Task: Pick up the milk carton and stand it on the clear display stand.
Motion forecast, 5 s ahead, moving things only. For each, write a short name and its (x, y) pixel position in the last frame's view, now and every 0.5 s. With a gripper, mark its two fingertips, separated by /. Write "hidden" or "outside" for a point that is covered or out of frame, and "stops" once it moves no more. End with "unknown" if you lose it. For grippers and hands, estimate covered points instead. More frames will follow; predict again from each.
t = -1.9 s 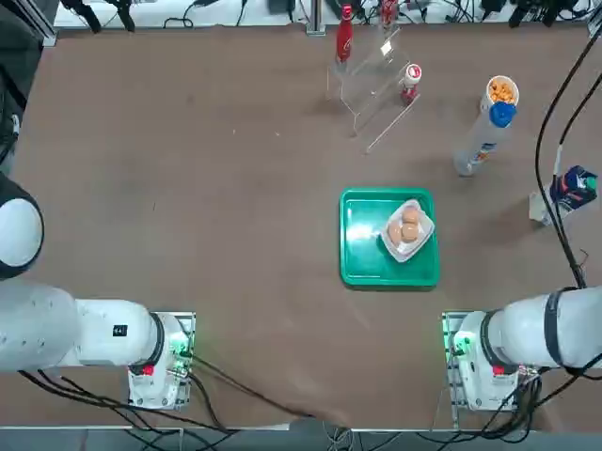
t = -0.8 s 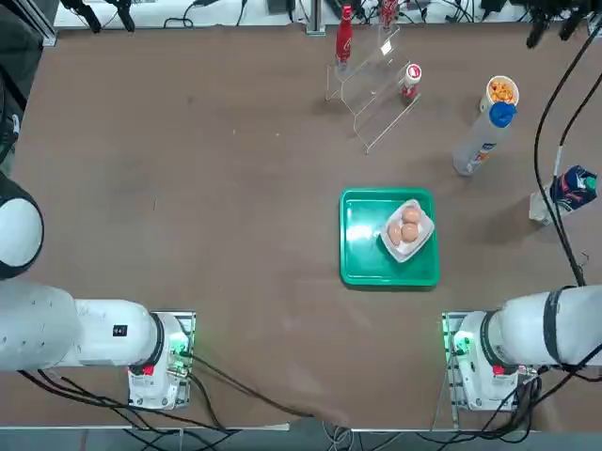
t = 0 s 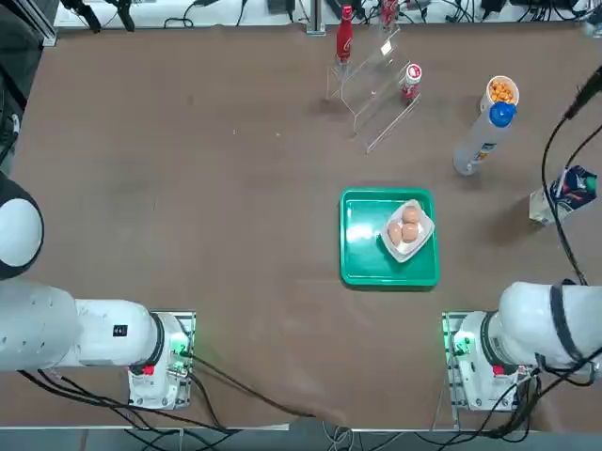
blue and white milk carton: (563, 195) (563, 195) (563, 195) (563, 195) (563, 195) (563, 195) (563, 194) (569, 173) (576, 145) (575, 107) (537, 49)
right gripper: (567, 118)/(578, 99) (581, 151)/(589, 124) (584, 177)/(590, 147) (583, 188)/(585, 157) (580, 196)/(581, 165) (574, 200)/(577, 171) (571, 202)/(576, 176) (579, 179)/(583, 155) (590, 149)/(592, 125) (594, 104)/(592, 84) (562, 34)/(549, 21)

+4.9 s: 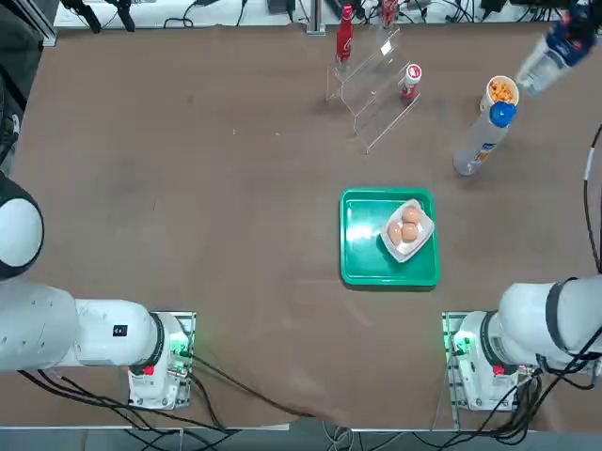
blue and white milk carton: (556, 54) (482, 33) (440, 37) (412, 44) (400, 52) (391, 55) (388, 54) stops
right gripper: (582, 39)/(570, 24) (500, 17)/(484, 9) (451, 21)/(440, 14) (418, 27)/(411, 19) (403, 35)/(398, 25) (391, 38)/(389, 27) (384, 38)/(385, 28) (381, 40)/(383, 29) (379, 40)/(383, 28) (378, 33)/(386, 22) (381, 21)/(391, 11)

